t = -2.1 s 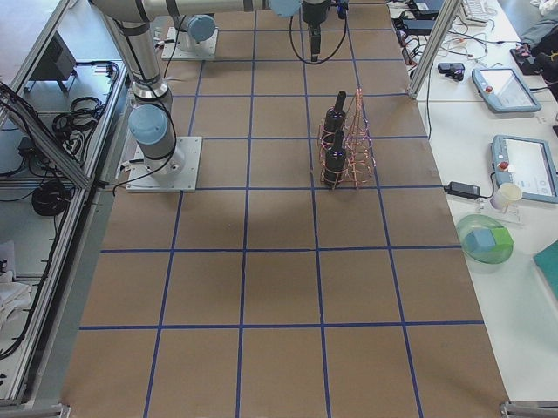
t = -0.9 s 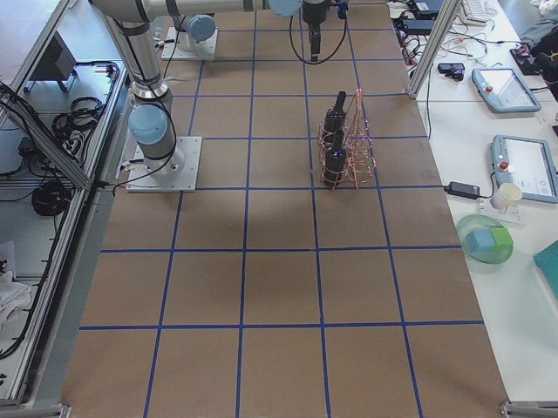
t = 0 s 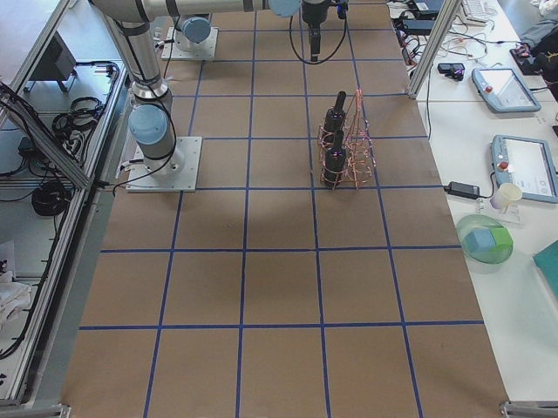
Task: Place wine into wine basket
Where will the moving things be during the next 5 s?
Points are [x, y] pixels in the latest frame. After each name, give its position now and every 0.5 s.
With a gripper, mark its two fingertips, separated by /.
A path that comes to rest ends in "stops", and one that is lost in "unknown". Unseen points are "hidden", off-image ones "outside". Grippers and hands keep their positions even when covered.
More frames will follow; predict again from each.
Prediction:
dark wine bottle: hidden hidden hidden [302, 39] [295, 47] [288, 56] [284, 57] stops
robot's left gripper: outside outside outside [306, 14]/[308, 17] [297, 26]/[299, 30] [292, 33]/[294, 37] [291, 34]/[293, 38] [290, 32]/[293, 39] [296, 19]/[301, 29] outside outside
robot's right gripper: [313, 45]/[314, 61] [313, 45]/[314, 61] [313, 45]/[314, 61] [313, 44]/[314, 61] [313, 44]/[314, 61] [313, 45]/[314, 61] [312, 44]/[314, 61] [312, 44]/[314, 61] [311, 45]/[313, 62] [310, 43]/[312, 60] [306, 30]/[307, 45]

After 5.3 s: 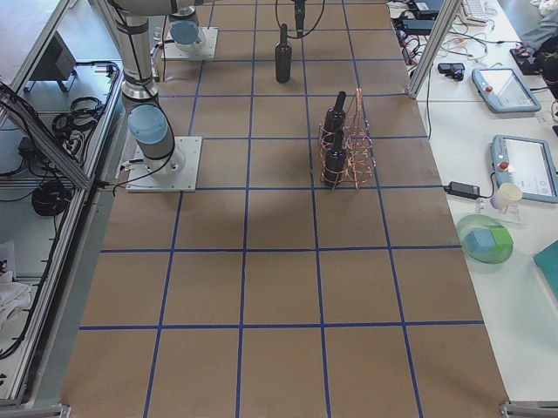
dark wine bottle: [283, 57] [283, 57] [283, 57] [283, 57] [285, 57] [290, 57] [295, 58] [305, 85] [315, 104] [325, 112] [335, 120]
robot's right gripper: [300, 23]/[300, 37] [287, 21]/[285, 33] [286, 29]/[284, 41] [286, 31]/[284, 42] [284, 35]/[284, 40] [286, 34]/[285, 38] [297, 35]/[296, 40] [308, 58]/[309, 64] [323, 77]/[324, 83] [344, 83]/[345, 89] [344, 90]/[345, 97]

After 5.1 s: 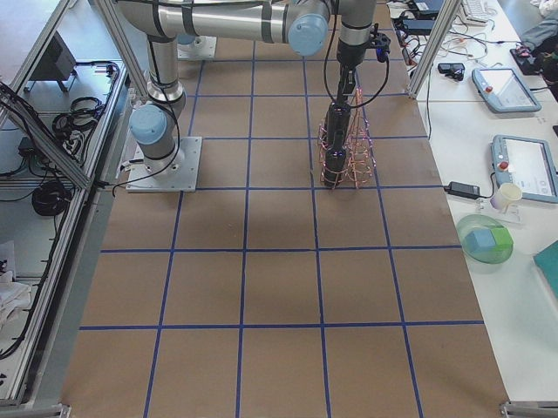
dark wine bottle: [337, 122] [337, 130] [336, 136] [335, 138] stops
robot's right gripper: [343, 92]/[344, 99] [343, 98]/[344, 105] [341, 110]/[342, 117] [341, 112]/[343, 121] [334, 88]/[338, 107] [311, 58]/[313, 76] [306, 44]/[308, 60] [318, 39]/[321, 55] [310, 41]/[311, 58] [307, 43]/[308, 60] [307, 44]/[307, 61]

